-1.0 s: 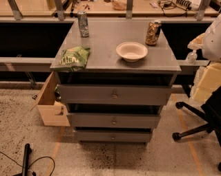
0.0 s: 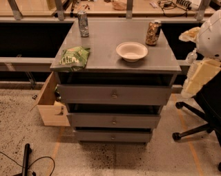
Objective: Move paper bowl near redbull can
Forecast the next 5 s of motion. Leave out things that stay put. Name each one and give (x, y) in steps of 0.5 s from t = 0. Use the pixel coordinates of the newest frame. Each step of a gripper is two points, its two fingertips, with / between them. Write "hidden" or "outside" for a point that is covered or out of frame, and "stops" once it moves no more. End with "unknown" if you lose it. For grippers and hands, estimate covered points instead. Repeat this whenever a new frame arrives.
robot gripper: (180, 37)/(183, 96) (168, 28)/(173, 84) (156, 18)/(163, 72) (149, 13)/(156, 65) (150, 16)/(155, 68) (151, 15)/(156, 65) (151, 14)/(155, 63) (151, 13)/(155, 61) (146, 18)/(148, 61) (141, 30)/(143, 59) (140, 40)/(141, 57)

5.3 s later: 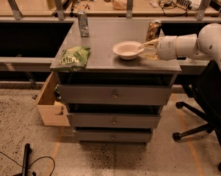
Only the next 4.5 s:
white paper bowl: (128, 50) (127, 50) (123, 46) (117, 37) (110, 35) (102, 35) (94, 35) (94, 36) stops
robot gripper: (138, 47)/(139, 56) (134, 51)/(135, 57) (129, 49)/(129, 54) (121, 41)/(121, 46) (113, 38)/(113, 43) (105, 38)/(105, 42) (96, 38)/(97, 42) (94, 32)/(97, 44) (101, 21)/(105, 48) (108, 12)/(114, 51)

